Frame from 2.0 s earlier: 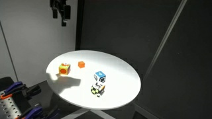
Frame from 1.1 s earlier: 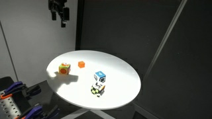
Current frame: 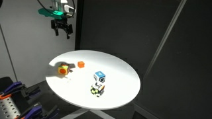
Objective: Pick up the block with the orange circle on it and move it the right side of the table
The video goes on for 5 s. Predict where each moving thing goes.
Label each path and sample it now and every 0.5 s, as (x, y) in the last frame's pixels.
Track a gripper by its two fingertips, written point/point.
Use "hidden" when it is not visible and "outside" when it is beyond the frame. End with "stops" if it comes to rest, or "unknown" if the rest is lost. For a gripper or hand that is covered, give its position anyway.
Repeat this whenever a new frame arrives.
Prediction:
gripper: (68, 39)/(57, 36) (69, 43)/(59, 41) (69, 49)/(59, 47) (69, 53)/(60, 51) (69, 54)/(60, 52) (69, 54)/(60, 52) (69, 57)/(60, 55) (68, 61)/(59, 58) (68, 63)/(59, 61) (68, 64)/(59, 62) (68, 65)/(59, 63)

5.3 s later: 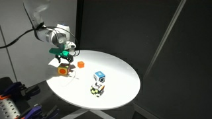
multicoloured block with orange circle: (64, 69) (64, 69) (64, 69) (64, 69) (65, 69) (68, 68) (70, 67) (72, 67) (74, 67) stops
gripper: (69, 65)/(60, 63) (69, 66)/(60, 64) (69, 68)/(60, 65) (68, 68)/(62, 66) (67, 67)/(64, 66) (69, 65)/(66, 64) (71, 65)/(69, 63) (74, 65)/(73, 64) stops

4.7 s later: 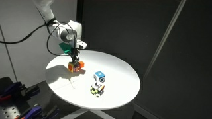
multicoloured block with orange circle: (75, 67) (75, 66) (79, 63) (82, 64) (83, 66) (83, 68) (83, 72) (82, 75) stops
gripper: (75, 65)/(73, 64) (75, 64)/(74, 62) (79, 62)/(78, 60) (82, 62)/(82, 61) (83, 63)/(84, 62) (83, 66)/(84, 64) (82, 70)/(83, 68) (82, 73)/(83, 71) (81, 75)/(84, 72) (79, 75)/(84, 69) (78, 72)/(81, 66)

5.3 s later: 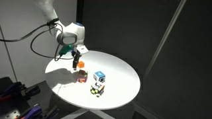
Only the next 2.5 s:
gripper: (75, 70)/(77, 64) (71, 69)/(71, 62) (68, 67)/(64, 61) (64, 63)/(59, 57) (60, 57)/(53, 51) (59, 51)/(52, 45)

